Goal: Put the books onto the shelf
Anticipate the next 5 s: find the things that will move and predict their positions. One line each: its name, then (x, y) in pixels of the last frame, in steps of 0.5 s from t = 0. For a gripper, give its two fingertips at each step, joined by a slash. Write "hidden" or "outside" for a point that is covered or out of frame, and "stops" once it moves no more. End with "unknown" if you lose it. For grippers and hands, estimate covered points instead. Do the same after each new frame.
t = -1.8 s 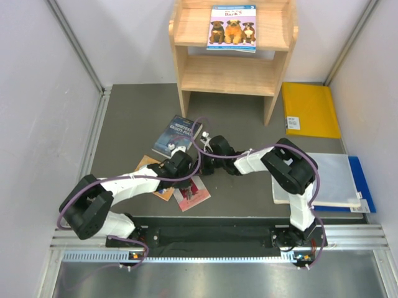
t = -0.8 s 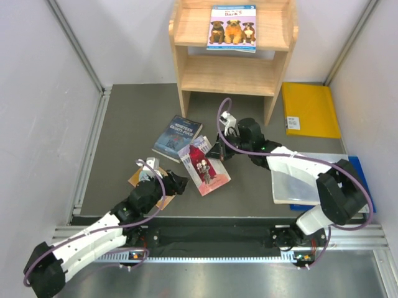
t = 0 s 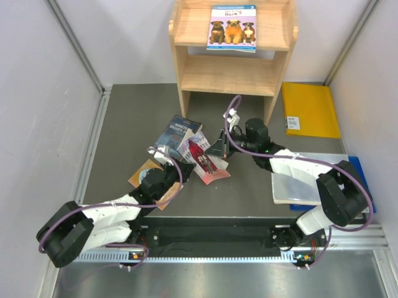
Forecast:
red and pink castle book: (203, 157) (203, 147) (200, 121) (211, 121) (216, 122) (217, 120) (215, 107) (209, 84) (211, 42) (223, 22) (231, 13)
robot's left gripper: (194, 163)/(194, 163) (193, 154)/(193, 154) (194, 133)/(194, 133) (204, 132)/(204, 132) (210, 133)/(210, 133) (210, 134)/(210, 134) (207, 130)/(208, 130) (196, 162)/(201, 162) (203, 181)/(209, 181) (212, 184)/(218, 185) (214, 184)/(221, 186)
robot's right gripper: (204, 153)/(204, 153) (206, 150)/(211, 148) (226, 153)/(241, 153) (230, 153)/(238, 155) (226, 148)/(232, 148) (226, 142)/(228, 141) (229, 136)/(229, 136) (224, 100)/(224, 100) (221, 63)/(221, 63) (228, 41)/(228, 41) (229, 32)/(229, 32)

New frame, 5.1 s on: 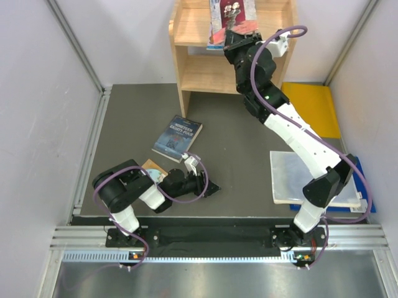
red and pink castle book: (233, 11) (230, 16) (232, 21) (234, 26) (232, 24) (235, 24) (233, 25) (228, 27) (224, 30) (224, 32) (223, 33)
robot's right gripper: (227, 32)/(227, 32) (225, 39)/(225, 39) (228, 37)/(228, 40) (230, 34)/(230, 34) (229, 36)/(229, 36) (233, 39)/(233, 39) (229, 22)/(233, 37) (218, 25)/(222, 39) (214, 33)/(219, 46) (215, 34)/(220, 48) (208, 45)/(214, 56)

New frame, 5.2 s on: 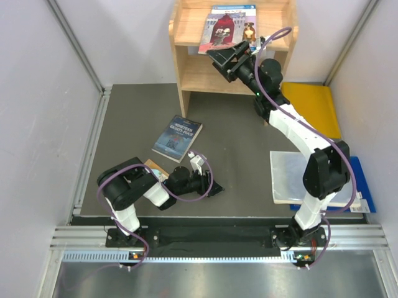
robot's left gripper: (218, 185)/(224, 188) (219, 185)/(225, 188) (220, 185)/(226, 188) (220, 185)/(226, 188) (220, 185)/(226, 188) (220, 185)/(226, 188) (221, 185)/(227, 188) (225, 142)/(225, 142) (202, 88)/(202, 88) (199, 60)/(199, 60) (194, 40)/(194, 40)
robot's right gripper: (207, 52)/(213, 63) (204, 70)/(213, 74) (183, 80)/(183, 80) (187, 71)/(187, 71) (198, 62)/(198, 62) (208, 55)/(208, 55) (210, 66)/(210, 66) (228, 82)/(228, 82) (258, 45)/(260, 44) (268, 47)/(271, 47) (266, 40)/(271, 40)

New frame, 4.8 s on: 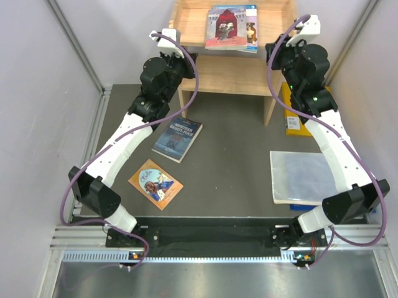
robot's left gripper: (195, 53)/(195, 53) (195, 36)/(195, 36) (202, 29)/(202, 29) (206, 28)/(206, 28) (212, 27)/(212, 27) (198, 27)/(199, 26) (188, 40)/(189, 40) (188, 77)/(189, 77) (173, 104)/(174, 104) (162, 139)/(162, 139) (163, 137)/(163, 137)
robot's right gripper: (268, 44)/(272, 44) (263, 40)/(269, 40) (265, 36)/(271, 37) (260, 33)/(266, 34) (257, 34)/(264, 34) (259, 34)/(265, 34) (260, 38)/(266, 38) (259, 42)/(265, 42) (264, 73)/(273, 74) (222, 131)/(237, 131) (193, 144)/(204, 148)

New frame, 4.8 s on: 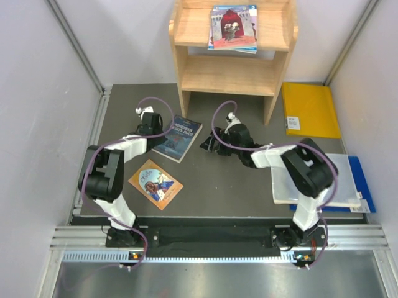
blue Nineteen Eighty-Four book: (177, 138) (177, 138) (177, 138) (178, 140) (182, 145) (201, 146) (201, 149) (207, 147) (202, 120) (211, 123) (216, 125)
robot's left gripper: (161, 140)/(161, 140) (165, 135)/(165, 135) (169, 134)/(169, 134) (172, 134)/(172, 134) (156, 140)/(172, 136) (175, 137)/(184, 137) (190, 147)/(193, 144) (200, 141)/(200, 141) (195, 115)/(196, 116) (204, 119)/(205, 120) (210, 122)/(210, 122)
robot's right gripper: (200, 146)/(213, 148) (183, 136)/(192, 140) (181, 135)/(189, 138) (179, 134)/(181, 135) (187, 142)/(187, 142) (205, 143)/(205, 143) (206, 146)/(206, 146) (208, 146)/(213, 142) (224, 147)/(236, 144) (224, 154)/(230, 160) (217, 151)/(223, 155)

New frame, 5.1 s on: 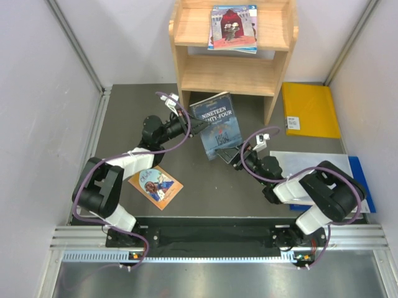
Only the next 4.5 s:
blue Nineteen Eighty-Four book: (216, 125) (218, 122) (219, 121) (224, 124) (227, 125) (229, 126) (231, 127) (232, 128) (235, 121) (240, 102)
robot's left gripper: (210, 121)/(211, 122) (210, 118)/(211, 118) (211, 117)/(212, 117) (217, 122)/(218, 122) (220, 122)/(220, 122) (221, 124)/(221, 123) (226, 122)/(226, 122) (225, 124)/(226, 123) (219, 129)/(220, 128) (206, 124)/(212, 130)
robot's right gripper: (216, 149)/(222, 153) (215, 145)/(221, 147) (219, 145)/(224, 145) (225, 150)/(230, 150) (226, 149)/(233, 149) (226, 152)/(234, 152) (225, 151)/(231, 150) (230, 149)/(231, 149) (227, 146)/(228, 146) (232, 122)/(233, 123)

